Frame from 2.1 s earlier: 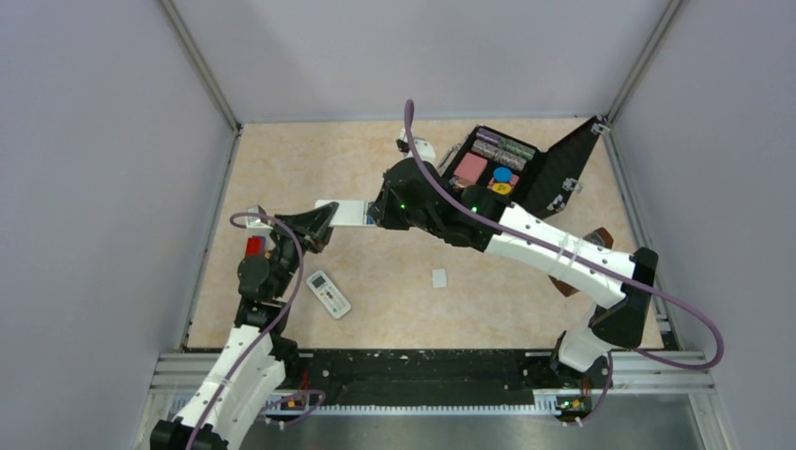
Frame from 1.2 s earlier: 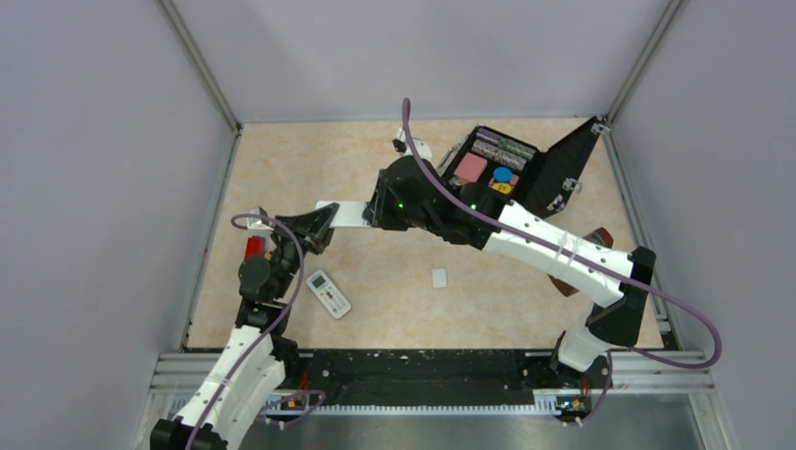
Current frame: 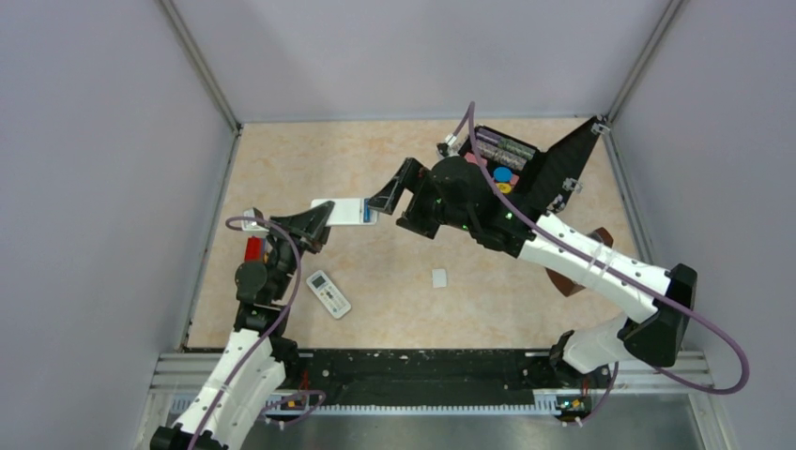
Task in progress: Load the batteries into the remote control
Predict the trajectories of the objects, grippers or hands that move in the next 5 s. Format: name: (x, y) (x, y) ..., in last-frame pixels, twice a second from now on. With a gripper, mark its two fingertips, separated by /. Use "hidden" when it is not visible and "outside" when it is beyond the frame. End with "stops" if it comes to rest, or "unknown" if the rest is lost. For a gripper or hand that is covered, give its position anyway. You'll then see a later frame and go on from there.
blue battery: (367, 213) (366, 213) (368, 215) (368, 214) (368, 212) (369, 213) (368, 213) (369, 214) (370, 215) (370, 216) (370, 228)
robot's right gripper: (368, 203)/(396, 220) (365, 196)/(384, 219) (364, 200)/(377, 221) (364, 199)/(372, 217) (362, 200)/(367, 214) (362, 201)/(365, 211) (362, 202)/(365, 208) (366, 206)/(369, 209) (367, 208)/(370, 210) (368, 214)/(377, 219) (370, 220)/(391, 230)

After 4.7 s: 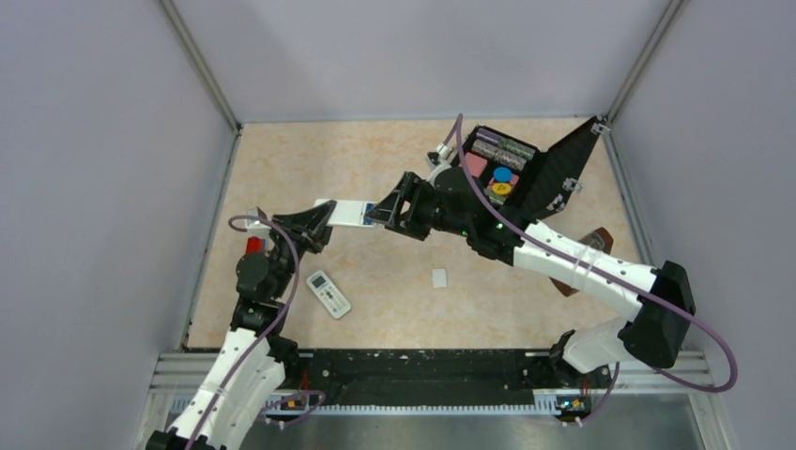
white remote with battery compartment: (347, 213) (350, 235) (367, 263) (367, 287) (365, 271) (360, 257) (357, 249) (356, 250) stops
blue battery: (368, 215) (372, 240) (384, 279) (381, 304) (381, 287) (378, 269) (376, 258) (376, 260) (377, 263) stops
robot's left gripper: (335, 204)/(333, 200) (338, 221)/(337, 219) (362, 245)/(362, 247) (367, 268)/(367, 272) (358, 241)/(360, 242) (350, 235)/(351, 233) (347, 236)/(349, 233) (347, 237)/(349, 234) (349, 241)/(351, 238) stops
robot's right gripper: (367, 216)/(384, 225) (390, 216)/(408, 226) (426, 236)/(452, 237) (438, 249)/(465, 247) (444, 245)/(468, 245) (463, 241)/(486, 242) (459, 227)/(485, 236) (466, 220)/(482, 228) (472, 232)/(484, 237) (478, 263)/(498, 268) (471, 263)/(496, 260)

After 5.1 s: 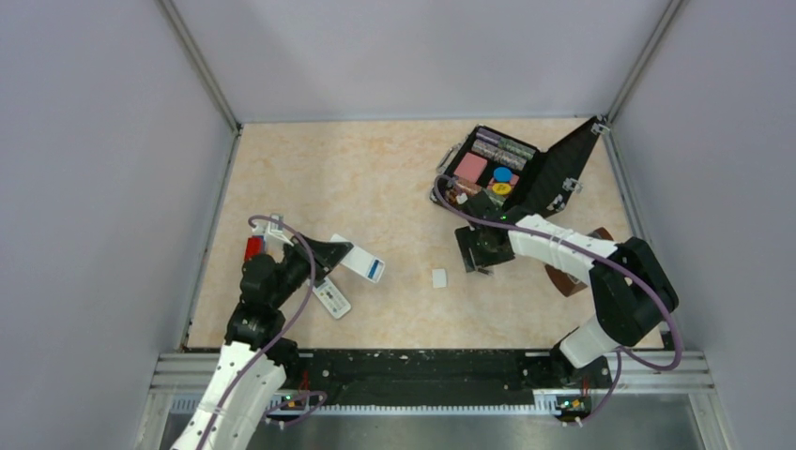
dark battery: (484, 271) (484, 271) (483, 273) (478, 281) (474, 283) (441, 282) (395, 284) (389, 271) stops
robot's right gripper: (471, 268)/(495, 262) (479, 270)/(497, 259) (478, 272)/(482, 269) (473, 277)/(481, 276) (478, 283)/(480, 283) (440, 281)/(441, 281) (393, 283)/(394, 283) (389, 269)/(390, 270) (385, 272)/(385, 273) stops

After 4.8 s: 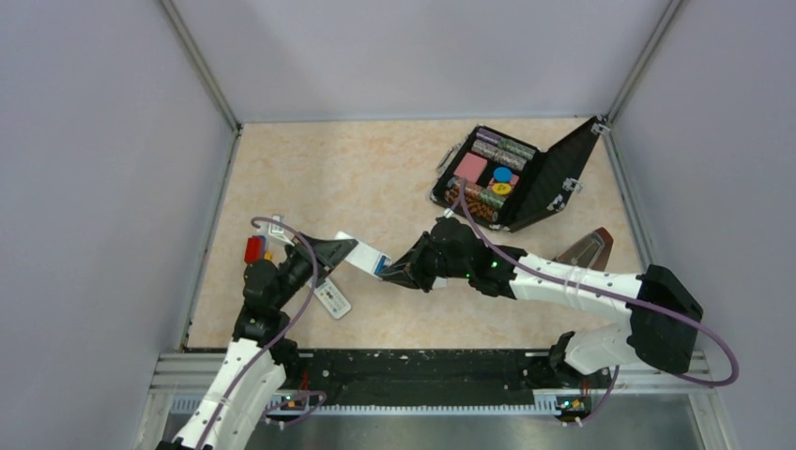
white remote with battery compartment: (363, 255) (362, 259) (363, 261) (364, 261) (367, 260) (371, 266) (372, 268) stops
blue battery: (379, 265) (379, 270) (379, 271) (379, 272) (382, 273) (384, 284) hidden hidden hidden hidden (386, 291)
dark battery: (383, 269) (383, 272) (383, 273) (383, 275) (386, 276) (387, 287) hidden hidden hidden hidden (388, 295)
robot's left gripper: (354, 242)/(355, 240) (355, 246)/(357, 244) (356, 249)/(358, 246) (356, 248)/(358, 245) (359, 248)/(361, 245) (370, 254)/(372, 251) stops
robot's right gripper: (381, 275)/(382, 276) (384, 274)/(385, 275) (385, 273)/(389, 278) (382, 265)/(398, 281) (386, 255)/(415, 262) (392, 283)/(416, 270) (379, 297)/(403, 284) (377, 296)/(398, 285) (378, 296)/(399, 284) (383, 296)/(399, 288) (387, 295)/(396, 291)

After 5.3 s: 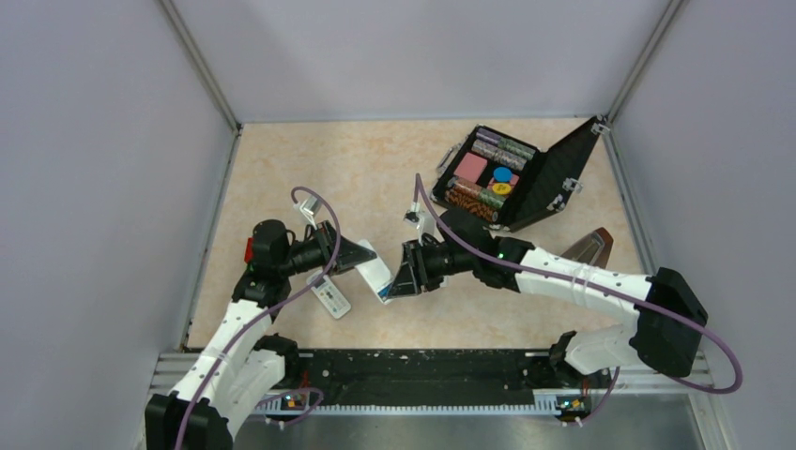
white remote with battery compartment: (376, 271) (376, 269) (353, 266) (348, 268) (346, 269) (336, 268) (325, 266) (324, 265) (323, 265) (343, 261) (359, 248)
blue battery: (386, 291) (387, 287) (368, 279) (364, 280) (362, 282) (351, 279) (341, 276) (340, 275) (340, 275) (358, 272) (373, 259)
dark battery: (388, 295) (389, 291) (372, 282) (368, 282) (365, 284) (355, 282) (345, 278) (343, 277) (342, 276) (362, 275) (377, 261)
small white battery cover: (439, 278) (439, 278) (439, 278) (435, 278) (432, 278) (433, 280) (435, 283) hidden hidden hidden (391, 266)
robot's left gripper: (375, 256)/(376, 254) (372, 254)/(374, 251) (342, 251)/(345, 249) (340, 256)/(344, 253) (340, 257)/(344, 254) (318, 253)/(322, 249) (314, 256)/(319, 252) (314, 254)/(319, 251) (313, 254)/(317, 251) (335, 250)/(339, 247) (353, 231)/(357, 230)
robot's right gripper: (388, 293)/(395, 290) (397, 275)/(416, 271) (451, 277)/(455, 277) (451, 279)/(453, 279) (435, 272)/(450, 269) (432, 279)/(446, 256) (434, 289)/(439, 263) (434, 288)/(438, 264) (433, 281)/(435, 266) (425, 278)/(429, 263) (397, 275)/(403, 259)

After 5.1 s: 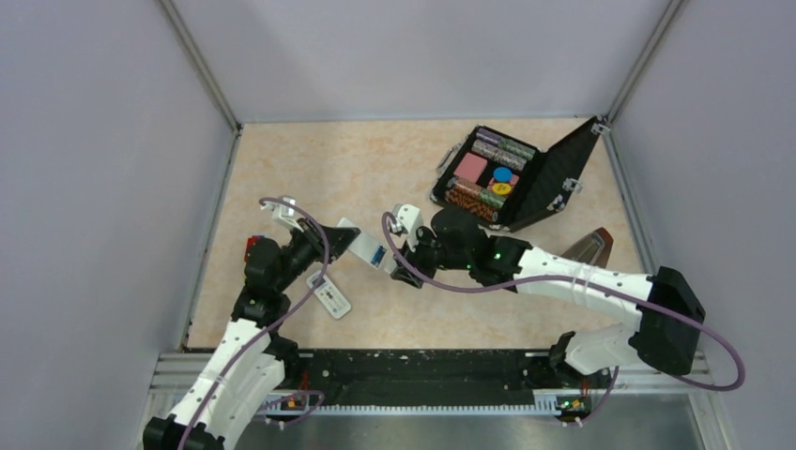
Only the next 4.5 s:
robot's right gripper: (392, 273)/(400, 258) (380, 268)/(389, 253) (377, 273)/(385, 258) (379, 278)/(387, 262) (377, 276)/(385, 261) (374, 276)/(382, 261) (373, 275)/(382, 260) (376, 276)/(387, 260) (366, 273)/(383, 250) (362, 260)/(389, 230)

